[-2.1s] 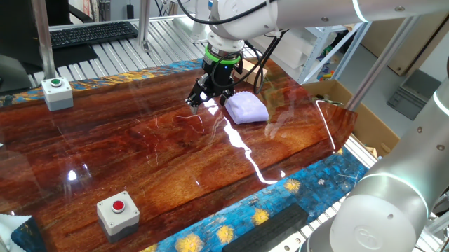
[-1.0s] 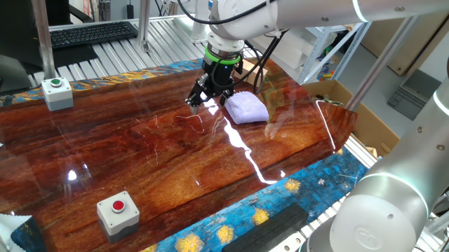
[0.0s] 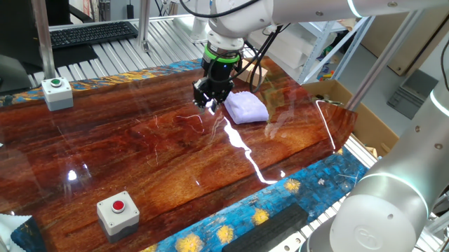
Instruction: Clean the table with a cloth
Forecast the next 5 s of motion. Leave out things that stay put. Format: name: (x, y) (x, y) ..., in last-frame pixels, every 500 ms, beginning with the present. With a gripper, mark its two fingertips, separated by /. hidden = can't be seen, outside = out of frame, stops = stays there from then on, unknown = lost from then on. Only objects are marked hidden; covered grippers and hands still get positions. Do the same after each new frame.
gripper: (200, 113)/(212, 111) (207, 112)/(207, 112) (208, 112)/(208, 112) (215, 112)/(215, 112) (220, 113)/(220, 113) (221, 109)/(221, 109) (223, 106)/(225, 106) (221, 106)/(234, 102) (220, 105)/(236, 99) (221, 107)/(233, 103) (225, 106)/(226, 106)

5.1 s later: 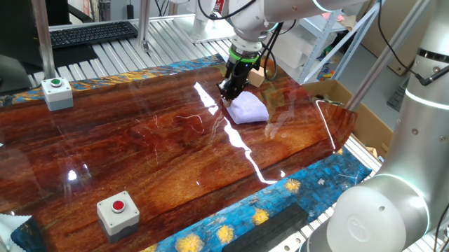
gripper: (226, 106)/(226, 106) (226, 106)/(226, 106) (226, 106)/(226, 106) (226, 106)/(226, 106) (226, 106)/(226, 106) (226, 106)/(227, 106) (223, 105)/(225, 105) (219, 103)/(233, 100) (217, 100)/(239, 95) (217, 100)/(239, 95) (220, 102)/(236, 98)

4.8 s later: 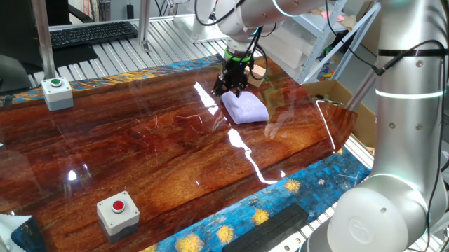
gripper: (217, 101)/(237, 95) (222, 102)/(233, 100) (227, 101)/(227, 101) (227, 101)/(227, 101) (227, 101)/(228, 101) (228, 100)/(240, 99) (229, 98)/(250, 95) (228, 99)/(251, 96) (227, 103)/(249, 100) (226, 107)/(248, 104) (229, 108)/(246, 105)

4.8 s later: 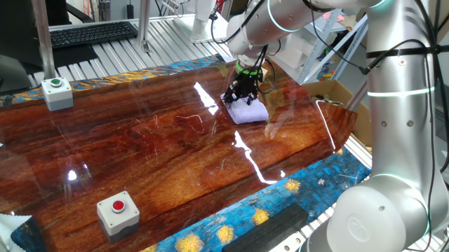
lavender cloth: (246, 108) (245, 107) (243, 107) (241, 108) (236, 109) (231, 110) (227, 112) stops
gripper: (227, 108)/(248, 104) (231, 107)/(244, 106) (237, 107)/(239, 107) (234, 107)/(236, 107) (229, 108)/(231, 108) (224, 109)/(226, 109) (219, 111)/(221, 111) stops

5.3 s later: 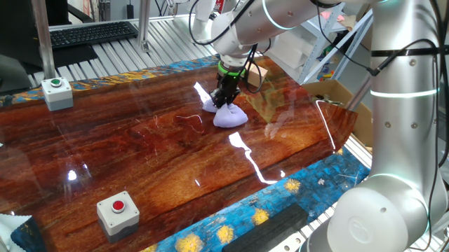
lavender cloth: (225, 113) (223, 114) (218, 116) (212, 119) (206, 123) (202, 125) (196, 127) (192, 127) (188, 126) stops
gripper: (219, 112)/(221, 112) (215, 113)/(217, 112) (208, 116)/(210, 115) (203, 119)/(205, 119) (197, 123)/(200, 122) (193, 125)/(195, 125) (187, 126)/(189, 125) (183, 124)/(185, 124) stops

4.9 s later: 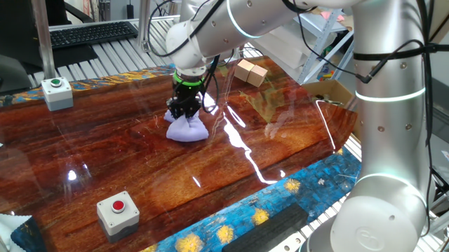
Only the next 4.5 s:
lavender cloth: (186, 125) (186, 125) (187, 125) (187, 125) (187, 125) (182, 127) (173, 130) (165, 133) (158, 136) (153, 139)
gripper: (179, 124)/(181, 124) (179, 124)/(182, 123) (180, 124)/(182, 123) (179, 124)/(182, 123) (178, 124)/(180, 123) (169, 127)/(172, 127) (160, 129)/(163, 129) (153, 130)/(156, 130) (147, 133)/(150, 133) (142, 137)/(144, 137)

